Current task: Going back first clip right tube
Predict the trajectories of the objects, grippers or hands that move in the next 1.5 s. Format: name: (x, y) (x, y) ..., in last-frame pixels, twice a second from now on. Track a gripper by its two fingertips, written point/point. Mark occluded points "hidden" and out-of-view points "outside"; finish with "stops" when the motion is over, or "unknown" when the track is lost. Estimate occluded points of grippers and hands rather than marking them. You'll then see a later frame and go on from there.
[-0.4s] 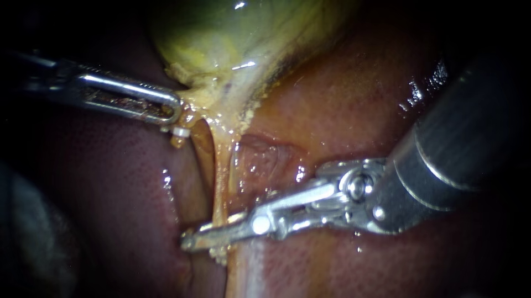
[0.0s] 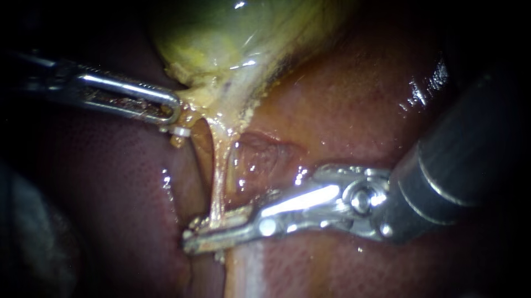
white surgical clip: (218, 229) (232, 214) stops
right gripper: (188, 228)/(184, 248) (207, 197)/(201, 242) (256, 171)/(251, 228) (299, 150)/(299, 210)

